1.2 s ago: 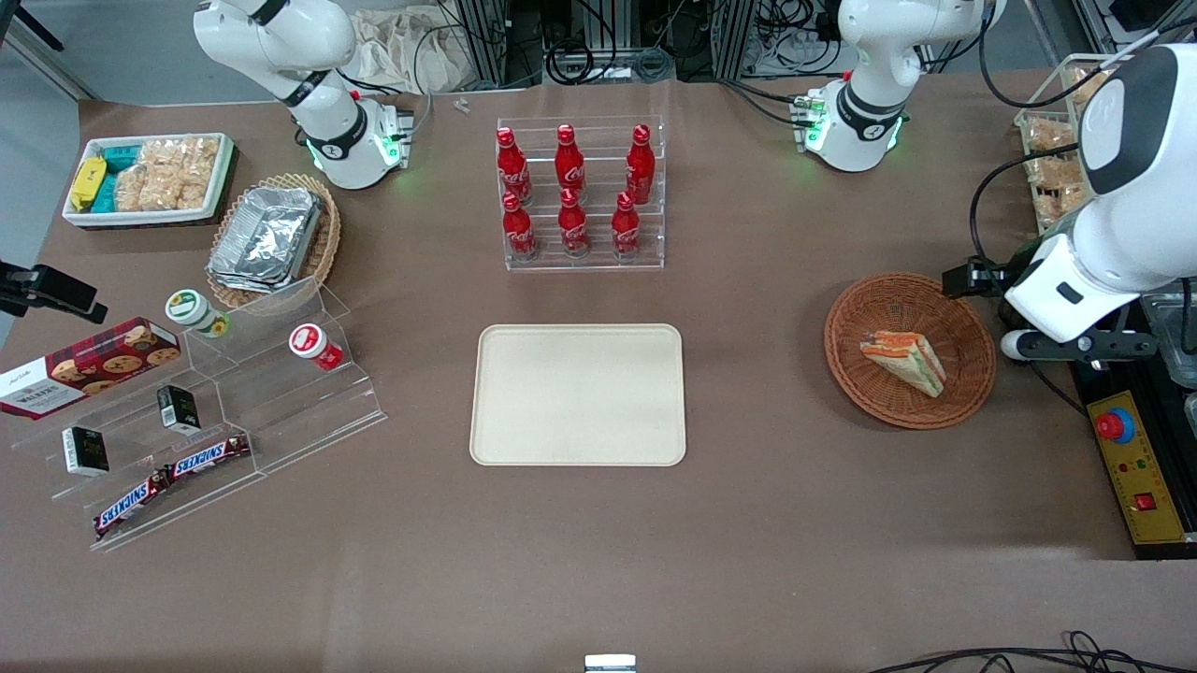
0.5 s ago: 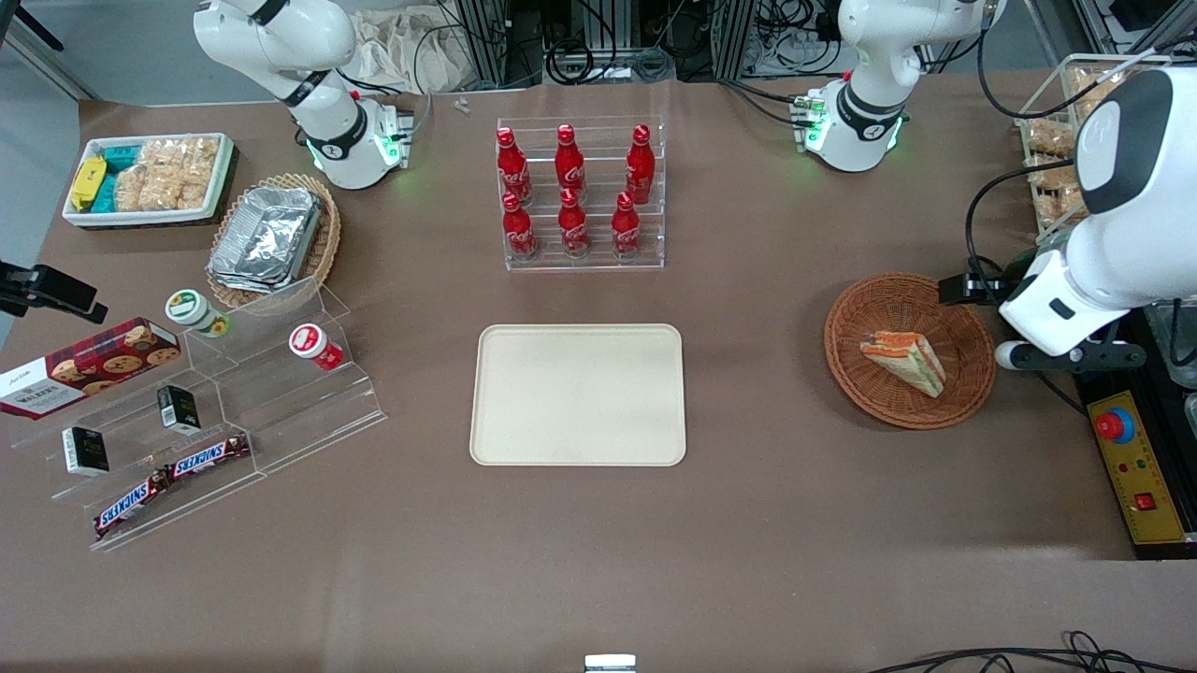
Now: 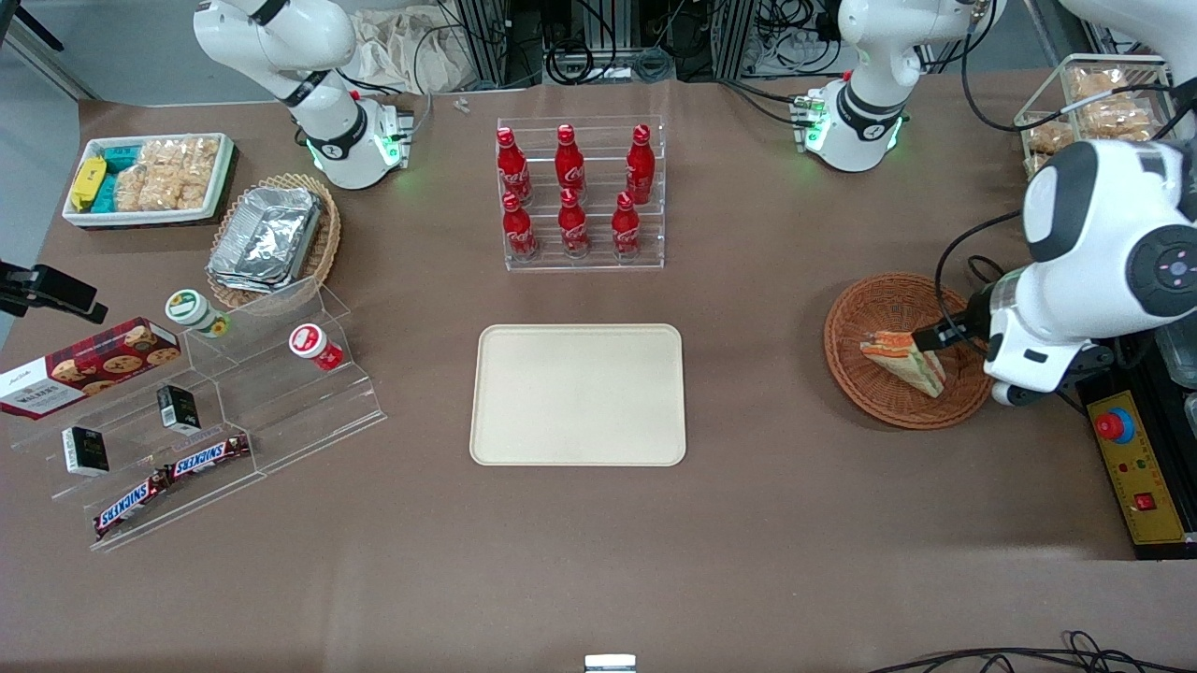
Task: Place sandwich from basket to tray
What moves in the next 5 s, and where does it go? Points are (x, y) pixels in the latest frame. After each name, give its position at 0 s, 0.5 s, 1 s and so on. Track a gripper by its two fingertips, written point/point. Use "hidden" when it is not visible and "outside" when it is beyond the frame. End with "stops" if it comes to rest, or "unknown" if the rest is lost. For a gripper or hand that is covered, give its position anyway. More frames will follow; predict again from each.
wrapped triangular sandwich: (905, 361) (905, 361) (905, 361) (905, 360) (906, 359) (911, 357) (874, 345) (817, 335) hidden hidden (649, 400)
gripper: (923, 343)/(978, 315) (926, 378)/(954, 333) (919, 376)/(936, 330) (917, 371)/(932, 325) (912, 368)/(921, 335) (919, 361)/(924, 345) (916, 343)/(922, 334) (746, 338)/(755, 334) (650, 376)/(659, 375) (636, 395)/(662, 389) (706, 404)/(763, 382)

